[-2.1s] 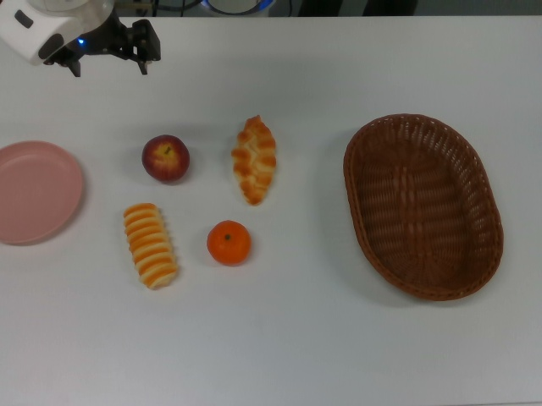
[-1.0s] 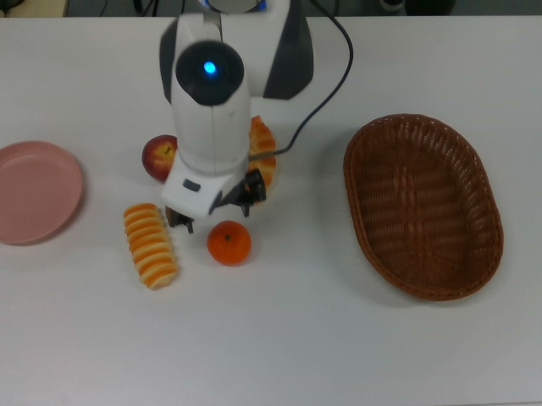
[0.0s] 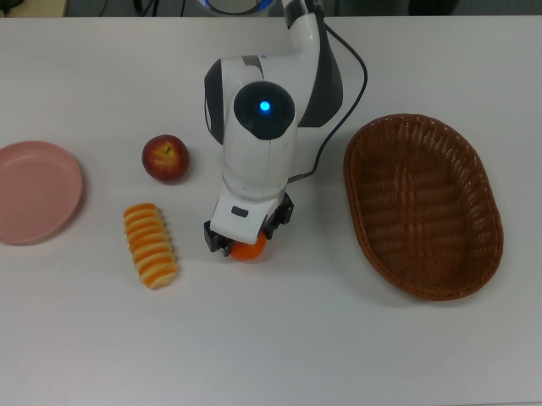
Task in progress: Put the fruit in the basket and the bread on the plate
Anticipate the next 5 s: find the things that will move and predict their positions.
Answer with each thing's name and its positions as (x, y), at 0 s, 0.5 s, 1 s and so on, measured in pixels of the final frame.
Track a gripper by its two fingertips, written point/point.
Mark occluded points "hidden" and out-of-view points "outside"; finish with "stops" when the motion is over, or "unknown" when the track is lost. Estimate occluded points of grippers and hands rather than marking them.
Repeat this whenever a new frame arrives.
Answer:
orange tangerine: (246, 239) (358, 212) (411, 193) (386, 201) stops
striped bread roll: (150, 245) (150, 245) (150, 245) (150, 245) (150, 245) (150, 245) (148, 246) (130, 247) (80, 225) (31, 191) (29, 182)
gripper: (227, 251)/(266, 237) (364, 217)/(401, 200) (392, 205)/(423, 187) (362, 208)/(403, 190) (257, 196)/(314, 191) (151, 219)/(204, 219) (115, 234)/(165, 234) (127, 237)/(149, 238) (66, 214)/(78, 216) (16, 166)/(28, 167) (4, 165)/(48, 169)

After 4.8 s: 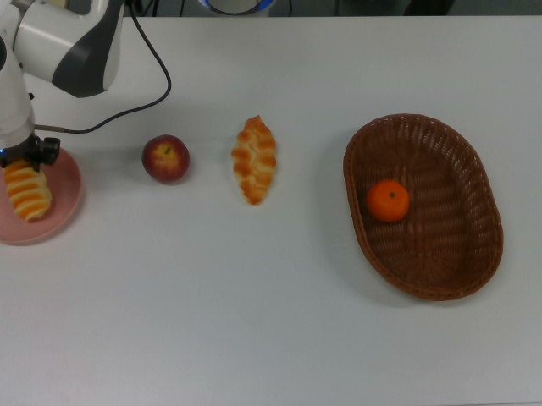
orange tangerine: (388, 200) (388, 200) (388, 200) (388, 200) (388, 200) (388, 200) (388, 200) (387, 202) (383, 206) (375, 213) (373, 215)
red apple: (166, 158) (166, 158) (166, 158) hidden hidden (166, 157) (245, 166) (375, 174) (414, 176) (402, 178) (411, 189)
gripper: (5, 163)/(36, 166) (15, 159)/(70, 162) (113, 144)/(163, 132) (148, 153)/(194, 136) (142, 164)/(187, 148) (140, 164)/(182, 149) (205, 184)/(248, 168) (371, 176)/(411, 164) (393, 179)/(429, 170) (385, 179)/(423, 171) (318, 134)/(368, 128)

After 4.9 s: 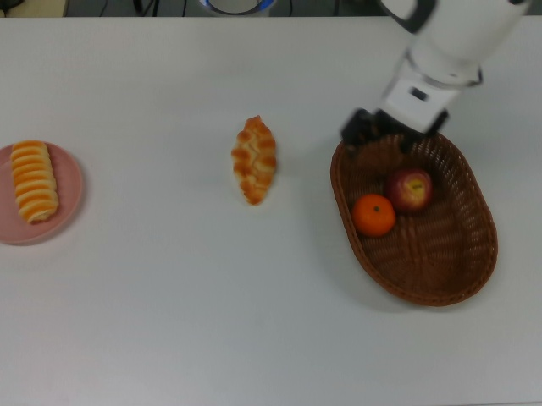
striped bread roll: (34, 182) (34, 182) (34, 182) (34, 182) (34, 182) (34, 182) (34, 176) (36, 166) stops
pointed braided bread: (254, 160) (254, 160) (254, 160) (247, 163) (193, 168) (73, 176) (11, 183) (4, 187) (9, 186) (14, 182) (14, 182)
pink plate: (29, 193) (29, 193) (29, 193) (29, 193) (29, 193) (29, 193) (29, 188) (31, 178) stops
gripper: (346, 150)/(395, 145) (250, 135)/(296, 122) (239, 158)/(279, 144) (242, 161)/(267, 152) (203, 161)/(215, 159) (62, 166)/(77, 169) outside/(2, 183) outside/(10, 189) outside/(21, 193) outside/(37, 149) (75, 95)/(138, 101)

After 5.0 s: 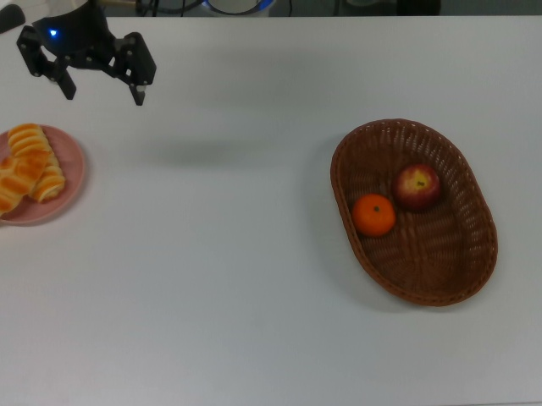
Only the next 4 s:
gripper: (75, 95)/(138, 101) (86, 100)/(148, 104) (105, 89)/(166, 92) (83, 75)/(147, 82) (84, 76)/(148, 82) (88, 77)/(153, 82) (90, 77)/(154, 82) (81, 75)/(146, 82) (82, 76)/(146, 82)

